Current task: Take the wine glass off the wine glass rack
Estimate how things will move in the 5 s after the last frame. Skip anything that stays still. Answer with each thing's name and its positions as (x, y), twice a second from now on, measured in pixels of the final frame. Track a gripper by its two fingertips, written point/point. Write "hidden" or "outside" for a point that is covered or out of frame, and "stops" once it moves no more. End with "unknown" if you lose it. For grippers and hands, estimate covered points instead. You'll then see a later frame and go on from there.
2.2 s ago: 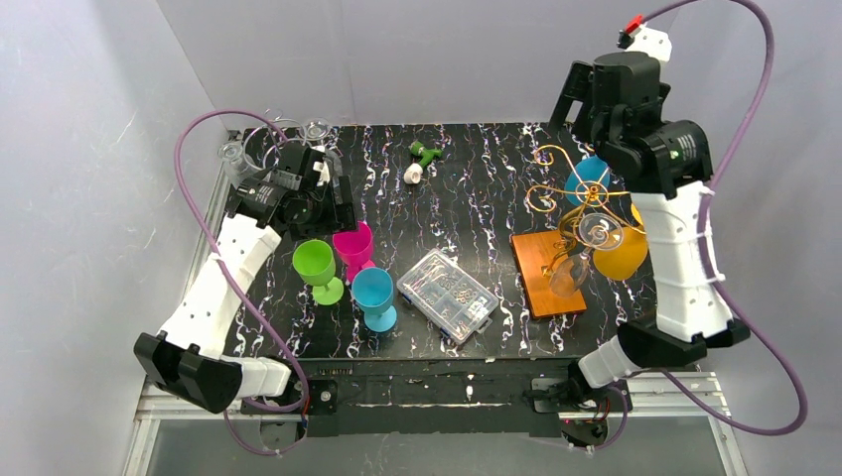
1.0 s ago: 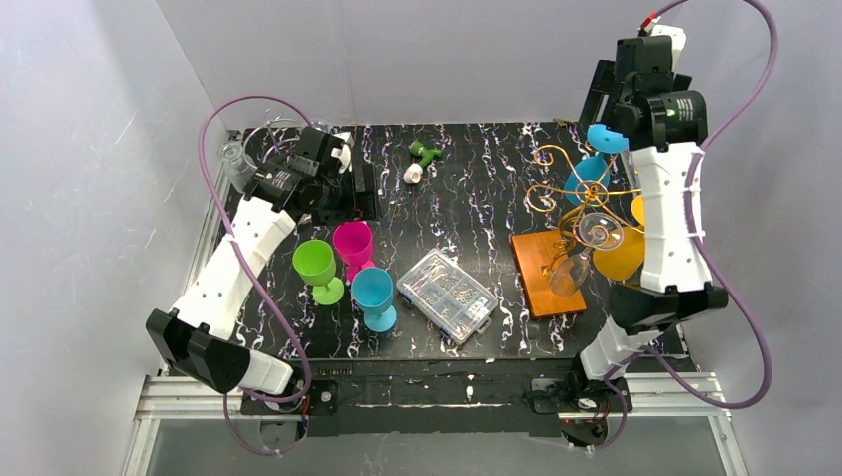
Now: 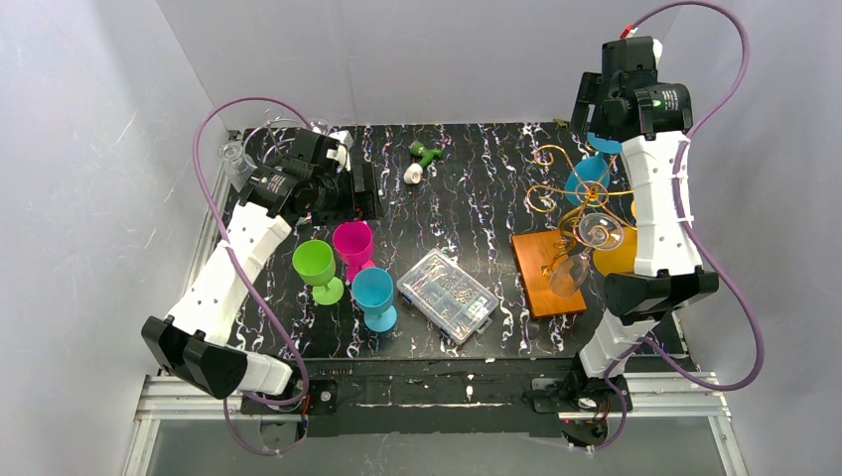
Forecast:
blue plastic wine glass: (595, 167) (595, 167) (596, 167) (596, 166) (597, 160) (598, 161) (596, 167) (585, 174) (571, 168) (555, 150) (519, 117)
robot's left gripper: (346, 221)/(384, 216) (349, 220)/(386, 215) (352, 220)/(388, 214) (353, 219)/(389, 213) (353, 218)/(392, 212) (354, 218)/(393, 213) (356, 219)/(395, 214) (357, 219)/(396, 213) (359, 215)/(398, 209) (381, 201)/(418, 191) (412, 165)/(440, 149)
robot's right gripper: (586, 128)/(633, 136) (588, 133)/(632, 141) (588, 139)/(633, 148) (591, 137)/(630, 146) (596, 129)/(635, 138) (597, 131)/(637, 141) (592, 140)/(632, 150) (585, 141)/(624, 151) (574, 130)/(611, 140) (558, 108)/(592, 121) (527, 81)/(552, 100)

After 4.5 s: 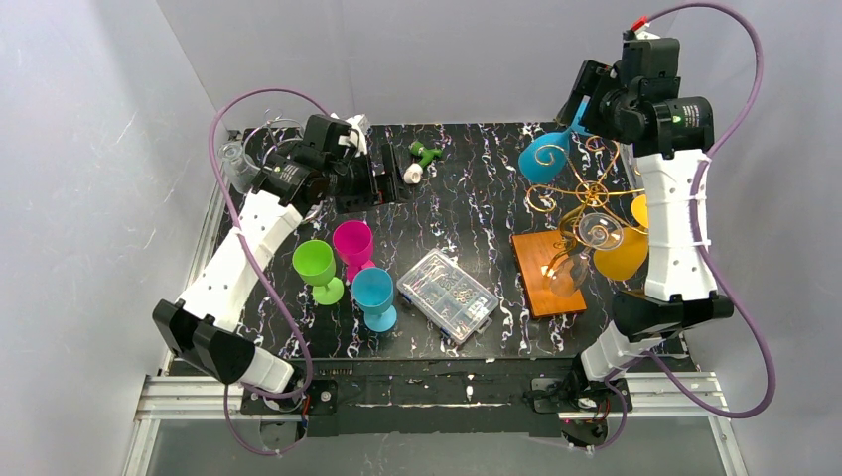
blue plastic wine glass: (555, 150) (518, 117) (477, 105) (463, 105) (454, 112) (443, 123) (429, 161) (401, 177) (390, 202) (398, 210) (399, 218)
robot's left gripper: (374, 207)/(411, 199) (404, 177)/(436, 162) (418, 144)/(436, 126) (424, 130)/(433, 116) (430, 124)/(433, 117) (417, 124)/(418, 124) (425, 171)/(426, 171) (403, 193)/(405, 193) (403, 204)/(405, 205) (413, 217)/(414, 217) (414, 224)/(416, 224)
robot's right gripper: (562, 115)/(598, 127) (537, 85)/(566, 101) (513, 71)/(531, 92) (504, 70)/(518, 91) (497, 79)/(507, 100) (498, 77)/(511, 101) (479, 78)/(501, 99) (493, 96)/(521, 114) (504, 129)/(537, 146) (526, 119)/(564, 132) (513, 127)/(549, 137)

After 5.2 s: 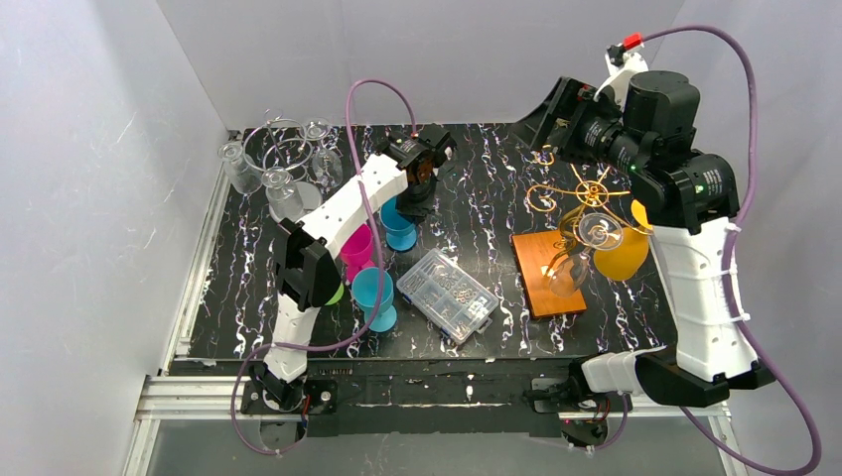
robot's left gripper: (414, 224)/(416, 224) (410, 224)/(417, 225) (399, 218)/(419, 222) (380, 197)/(421, 205) (380, 225)/(425, 238) (382, 242)/(425, 259) (376, 240)/(421, 256) stops
robot's right gripper: (512, 128)/(548, 138) (502, 137)/(537, 145) (501, 134)/(536, 143) (533, 126)/(573, 138) (586, 146)/(635, 161) (581, 191)/(631, 199) (584, 212)/(634, 220) (579, 217)/(629, 224) (577, 222)/(620, 227) stops

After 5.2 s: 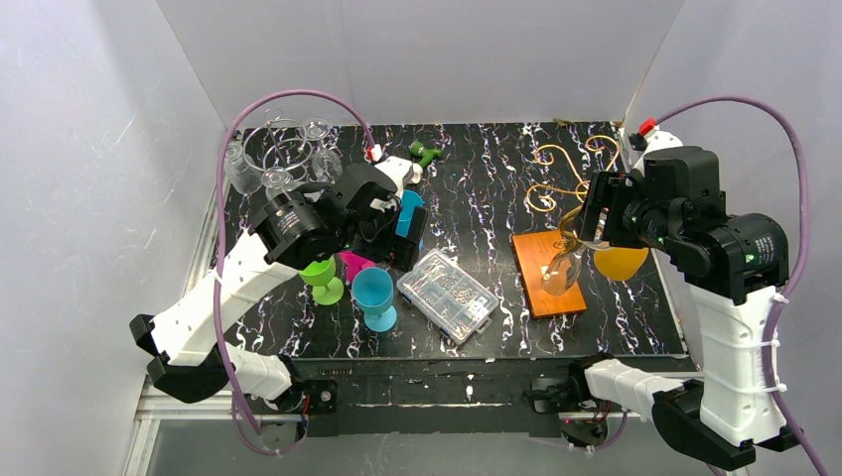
clear wine glass: (578, 255) (573, 256) (571, 245) (582, 246) (595, 247) (596, 252) (580, 260) (562, 263) (548, 265) (538, 260) (537, 255)
robot's left gripper: (372, 239)/(417, 256) (373, 238)/(418, 254) (374, 238)/(418, 254) (374, 238)/(419, 255) (376, 237)/(420, 254) (378, 238)/(422, 255) (390, 242)/(433, 259) (415, 249)/(450, 272) (466, 228)/(489, 264) (508, 238)/(524, 272) (527, 234)/(542, 267)
robot's right gripper: (575, 223)/(614, 226) (572, 222)/(610, 225) (570, 209)/(609, 213) (587, 200)/(628, 206) (601, 207)/(643, 215) (600, 220)/(642, 228) (588, 229)/(627, 235) (563, 229)/(599, 233) (544, 225)/(577, 230) (540, 222)/(572, 227) (537, 221)/(569, 226)

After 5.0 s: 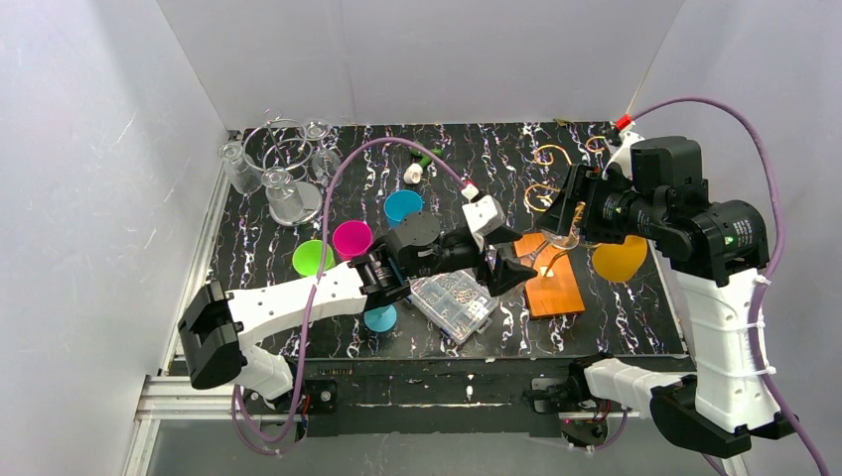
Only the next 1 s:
robot's left gripper: (522, 238)/(537, 271) (537, 237)/(552, 268) (550, 232)/(562, 255)

